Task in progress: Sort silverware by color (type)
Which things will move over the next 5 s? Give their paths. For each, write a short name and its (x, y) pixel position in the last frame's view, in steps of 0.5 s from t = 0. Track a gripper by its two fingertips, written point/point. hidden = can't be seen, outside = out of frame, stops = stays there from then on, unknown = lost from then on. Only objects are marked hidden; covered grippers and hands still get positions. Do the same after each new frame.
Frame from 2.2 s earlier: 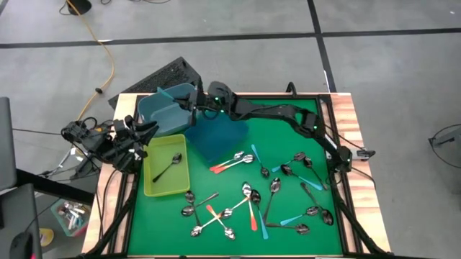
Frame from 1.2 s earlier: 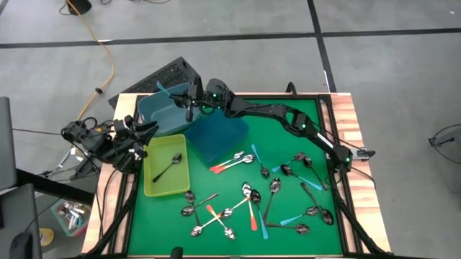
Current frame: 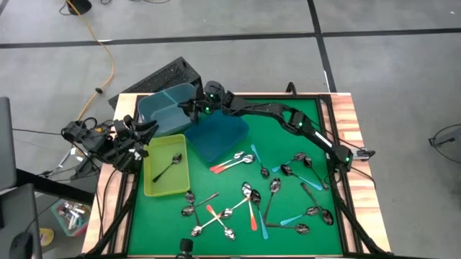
blue-handled spoon: (175, 101) (178, 101) (179, 101) (176, 112) (174, 119) stops
robot's right gripper: (178, 106)/(178, 105) (180, 104)/(181, 104) (180, 105)/(181, 103) (180, 105)/(181, 103) (178, 100)/(180, 96) (217, 90)/(217, 83) (254, 142)/(253, 136) (264, 174)/(267, 168) (238, 172)/(238, 165) (246, 163)/(246, 152) (246, 164)/(246, 153)

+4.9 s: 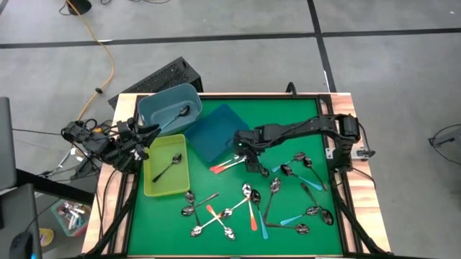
large red-handled spoon: (236, 163) (236, 163) (235, 163) (229, 155) (234, 157) (241, 163) (245, 158) (246, 147) (211, 122) (216, 126) (220, 127)
robot's right gripper: (246, 163)/(245, 152) (244, 165)/(244, 154) (244, 162)/(245, 153) (245, 158)/(245, 156) (245, 162)/(245, 161) (250, 167)/(250, 167) (260, 158)/(260, 158) (258, 147)/(258, 147) (213, 123)/(213, 123) (218, 128)/(218, 128) (225, 130)/(225, 129)

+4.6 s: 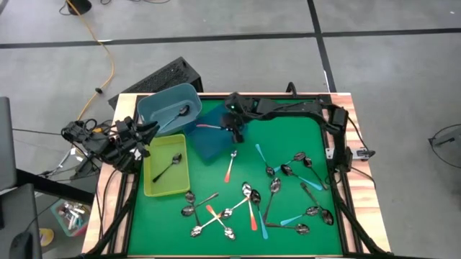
robot's left gripper: (158, 123)/(160, 126) (158, 123)/(160, 126) (157, 122)/(159, 126) (159, 124)/(160, 128) (172, 151)/(172, 156) (180, 164)/(180, 170) (174, 156)/(174, 161) (170, 150)/(170, 155) (174, 157)/(175, 162) (175, 168)/(175, 174) (175, 168)/(174, 174)
robot's right gripper: (222, 130)/(222, 129) (225, 130)/(225, 130) (225, 130)/(225, 127) (227, 129)/(226, 122) (244, 147)/(242, 140) (249, 154)/(247, 146) (248, 167)/(246, 158) (239, 167)/(236, 158) (229, 169)/(227, 161) (203, 190)/(201, 180) (198, 198)/(196, 190)

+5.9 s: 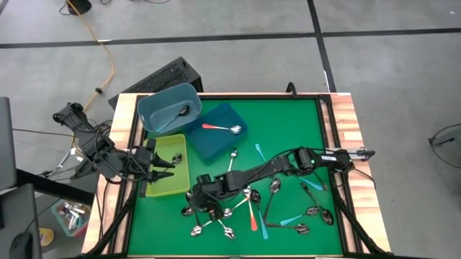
dark metal spoon: (199, 204) (200, 201) (201, 197) (206, 196) (213, 194) stops
dark metal spoon: (194, 208) (195, 207) (196, 206) (200, 206) (205, 203) stops
robot's right gripper: (201, 207)/(198, 199) (203, 204)/(201, 197) (211, 199)/(211, 198) (220, 196)/(220, 195) (231, 186)/(231, 186) (259, 189)/(259, 184) (289, 186)/(294, 178) (298, 182)/(303, 175) (306, 175)/(314, 170) (312, 172)/(319, 167) (315, 172)/(322, 167)

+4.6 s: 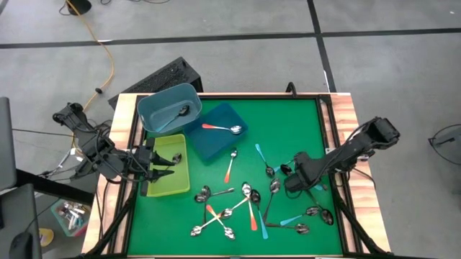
black spoon: (314, 172) (314, 172) (314, 172) (314, 172) (314, 172) (312, 172) (303, 173) (296, 173) stops
robot's right gripper: (311, 173)/(319, 168) (315, 172)/(322, 167) (313, 172)/(317, 170) (315, 170)/(316, 170) (313, 166)/(314, 166) (313, 167)/(313, 167) (297, 166)/(298, 166) (282, 168)/(284, 167) (283, 178)/(287, 173) (294, 174)/(299, 166) (296, 179)/(300, 172)

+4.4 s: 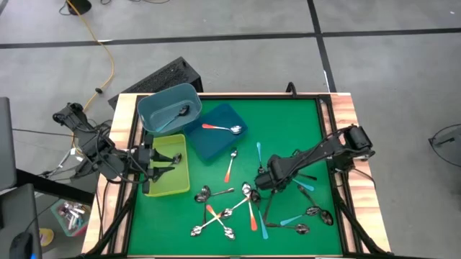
black spoon: (296, 173) (296, 175) (296, 176) (296, 174) (285, 167) (250, 159) (209, 155) (191, 158) (174, 161) stops
robot's right gripper: (291, 172)/(297, 164) (297, 178)/(301, 170) (297, 179)/(300, 174) (298, 176)/(298, 175) (286, 166)/(286, 166) (238, 154)/(238, 154) (197, 160)/(197, 160) (170, 166)/(170, 166) (172, 164)/(172, 164) (172, 166)/(175, 162) (187, 171)/(189, 163)

